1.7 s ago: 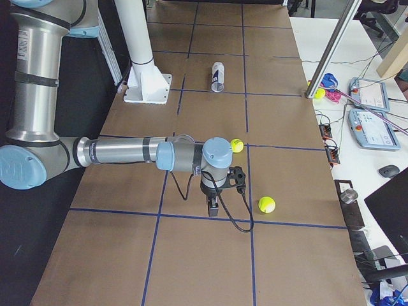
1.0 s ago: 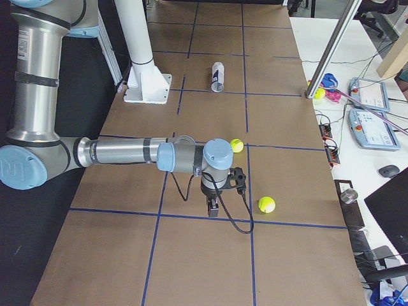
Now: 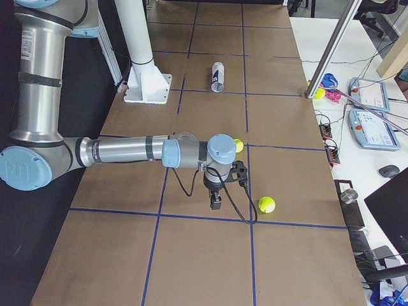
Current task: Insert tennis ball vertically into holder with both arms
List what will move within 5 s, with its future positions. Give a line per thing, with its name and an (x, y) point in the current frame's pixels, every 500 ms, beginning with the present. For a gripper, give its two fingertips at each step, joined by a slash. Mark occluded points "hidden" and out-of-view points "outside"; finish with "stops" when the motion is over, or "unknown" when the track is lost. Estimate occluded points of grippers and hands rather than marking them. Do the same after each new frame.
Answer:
robot's left gripper: outside (229, 3)/(222, 7) (230, 15)/(221, 18) (227, 32)/(215, 34) (224, 43)/(211, 45) (224, 54)/(210, 57) (223, 66)/(210, 69) (223, 71)/(209, 73) (222, 76)/(208, 78) (222, 80)/(209, 82) (223, 83)/(210, 85)

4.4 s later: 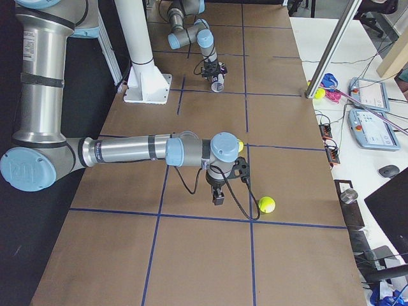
clear tennis ball can: (218, 77) (218, 77) (218, 77) (218, 77) (221, 75) (224, 72) (226, 70) (226, 73) (226, 75) stops
robot's left gripper: (222, 79)/(208, 81) (223, 83)/(210, 85) (223, 84)/(210, 86) (224, 86)/(211, 88) (223, 87)/(213, 88) (228, 81)/(218, 84) (235, 75)/(224, 81) (236, 70)/(226, 75) stops
robot's right gripper: (211, 179)/(215, 200) (211, 179)/(215, 200) (211, 179)/(215, 200) (211, 179)/(215, 200) (211, 179)/(215, 200) (212, 177)/(217, 197) (213, 171)/(218, 192) (220, 156)/(226, 177) (235, 141)/(243, 160) (246, 130)/(254, 146) (240, 128)/(246, 143)

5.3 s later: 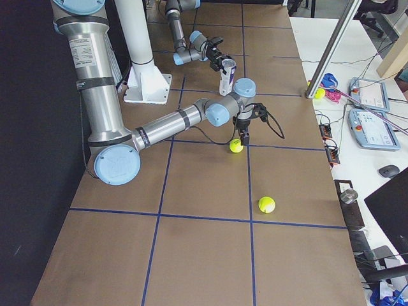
yellow tennis ball: (237, 145) (236, 146) (236, 146) (236, 146) (239, 135) (238, 115) (234, 88) (230, 61) (227, 68) (225, 81) (224, 89)
robot's right gripper: (237, 130)/(243, 144) (233, 135)/(239, 148) (232, 138)/(239, 151) (231, 141)/(238, 153) (234, 139)/(239, 147) (238, 96)/(241, 106) (233, 61)/(234, 71) (228, 54)/(229, 64) (226, 52)/(228, 65) (231, 60)/(233, 74) (246, 106)/(251, 119)

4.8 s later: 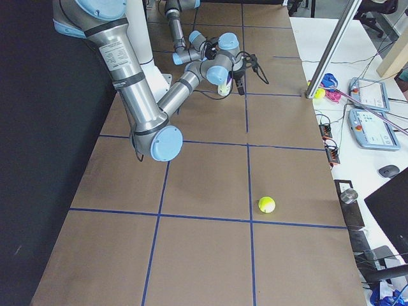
yellow tennis ball: (266, 205) (266, 205) (266, 205) (266, 205) (266, 205) (266, 205) (268, 202) (263, 171) (251, 120) (242, 93) (235, 71)
robot's right gripper: (240, 82)/(243, 95) (253, 134)/(259, 147) (265, 178)/(270, 193) (266, 191)/(271, 206) (264, 196)/(269, 211) (264, 199)/(269, 214) (267, 200)/(271, 211) (273, 173)/(276, 184) (255, 117)/(257, 127) (232, 70)/(230, 80) (229, 52)/(226, 62)

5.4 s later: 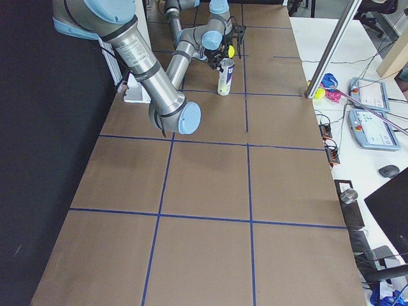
yellow tennis ball: (228, 51) (228, 53) (227, 61) (225, 72) (224, 80) hidden hidden hidden (224, 80) stops
robot's left gripper: (233, 67)/(223, 72) (233, 67)/(223, 72) (233, 67)/(223, 73) (233, 66)/(223, 71) (232, 59)/(221, 63) (235, 52)/(224, 56) (246, 44)/(238, 49) (255, 35)/(250, 40) (260, 33)/(256, 38) (253, 29)/(250, 35) (245, 15)/(242, 21)
robot's right gripper: (231, 48)/(227, 57) (231, 49)/(227, 59) (232, 47)/(226, 61) (233, 47)/(228, 61) (241, 59)/(235, 74) (246, 83)/(242, 99) (251, 100)/(250, 116) (256, 111)/(256, 128) (258, 126)/(260, 143) (257, 145)/(260, 163) (257, 168)/(260, 188)

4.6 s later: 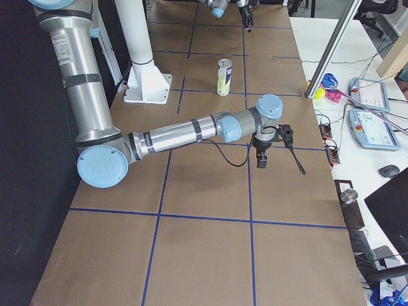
robot's left gripper: (251, 27)/(248, 33) (244, 11)/(241, 17) outside/(237, 4) outside outside outside outside stops
robot's right gripper: (257, 149)/(259, 167) (257, 172)/(260, 192) (252, 184)/(256, 205) (241, 188)/(245, 210) (226, 188)/(230, 209) (219, 188)/(223, 209) (217, 191)/(220, 213) (220, 188)/(223, 210) (221, 186)/(225, 207) (214, 188)/(220, 210) (214, 186)/(216, 208)

